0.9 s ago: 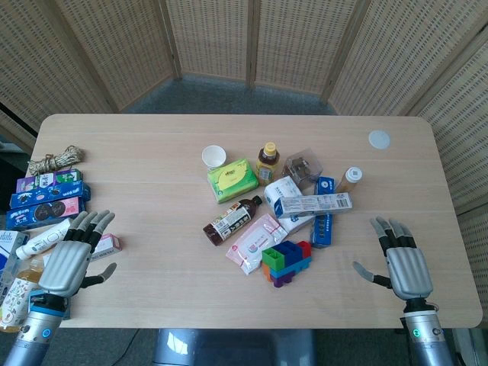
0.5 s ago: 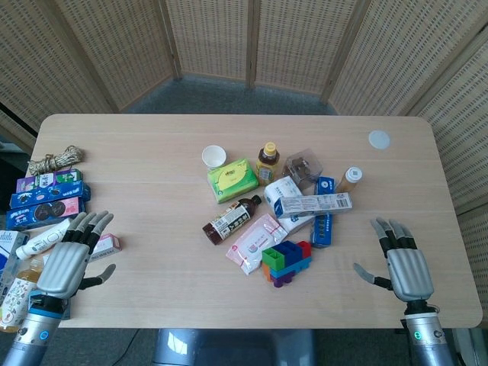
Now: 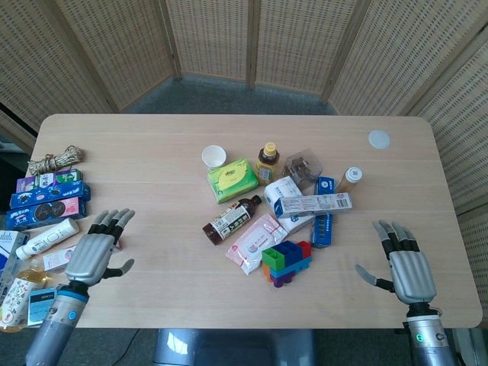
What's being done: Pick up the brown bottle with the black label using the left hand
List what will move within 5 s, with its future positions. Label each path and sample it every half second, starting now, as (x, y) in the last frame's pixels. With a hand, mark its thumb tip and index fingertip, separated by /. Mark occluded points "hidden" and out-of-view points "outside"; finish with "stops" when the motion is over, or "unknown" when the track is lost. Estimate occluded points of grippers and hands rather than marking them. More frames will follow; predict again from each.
brown bottle with black label: (231, 220) (231, 220) (231, 220) (227, 213) (225, 210) (229, 208) (232, 208) (232, 207) (232, 207) (236, 207) (239, 209)
left robot hand: (133, 260)/(134, 212) (199, 251)/(204, 207) (223, 243)/(231, 201) (206, 228)/(209, 187) (190, 224)/(187, 182) (207, 241)/(204, 200) (214, 243)/(210, 202) (213, 238)/(209, 197) (221, 233)/(217, 192) (228, 236)/(225, 194) (231, 237)/(229, 199)
right robot hand: (357, 266)/(374, 222) (368, 269)/(388, 226) (376, 271)/(396, 229) (381, 275)/(401, 231) (381, 276)/(399, 231) (384, 278)/(403, 233) (385, 278)/(405, 233) (388, 278)/(407, 233) (389, 279)/(410, 234) stops

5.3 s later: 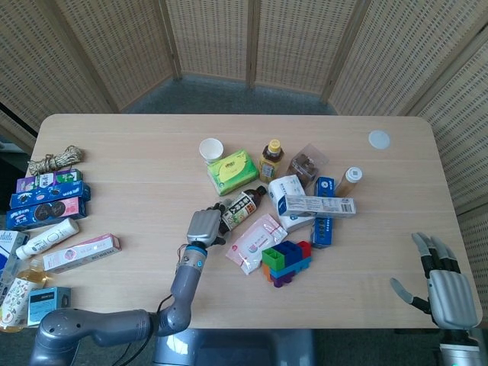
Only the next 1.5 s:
brown bottle with black label: (239, 210) (229, 213) (218, 205) (205, 188)
left robot hand: (230, 233)/(230, 201) (223, 225)/(224, 200) (213, 213)/(215, 189) (194, 199)/(196, 173)
right robot hand: (391, 279)/(413, 233) (386, 278)/(406, 232) (379, 276)/(398, 230) (371, 277)/(388, 230)

